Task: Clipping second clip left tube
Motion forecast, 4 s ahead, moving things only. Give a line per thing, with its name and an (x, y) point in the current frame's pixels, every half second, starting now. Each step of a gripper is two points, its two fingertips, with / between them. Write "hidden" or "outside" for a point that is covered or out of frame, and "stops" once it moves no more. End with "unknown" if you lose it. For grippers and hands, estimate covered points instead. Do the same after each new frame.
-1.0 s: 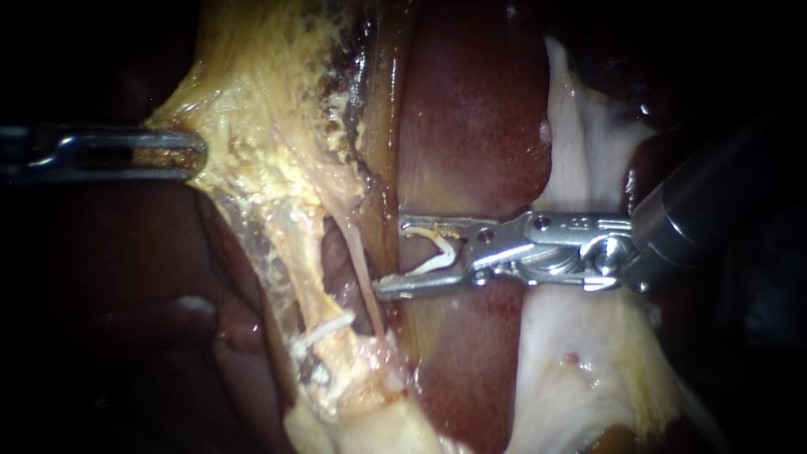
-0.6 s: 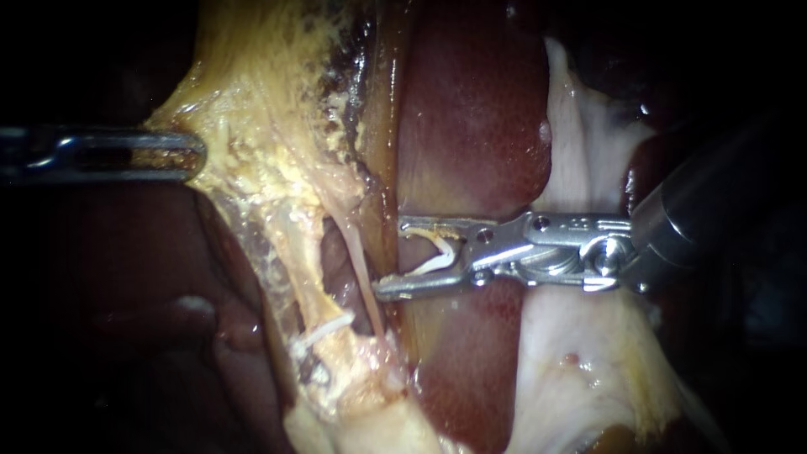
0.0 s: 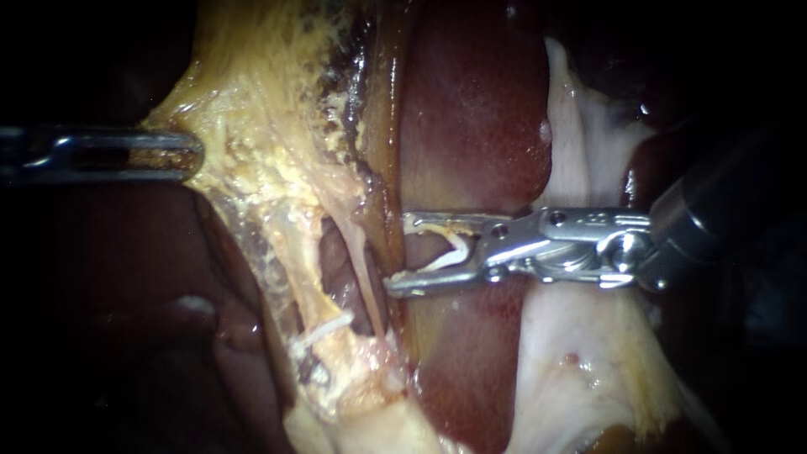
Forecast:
white surgical clip: (440, 252) (475, 255) (409, 290) (376, 300) (354, 313) (338, 328) (324, 329) (310, 330) (300, 330)
right gripper: (395, 219)/(387, 289) (430, 224)/(424, 299) (364, 259)/(356, 332) (338, 270)/(329, 338) (321, 285)/(311, 351) (304, 306)/(296, 374) (294, 308)/(283, 371) (278, 320)/(270, 363) (264, 335)/(264, 349)

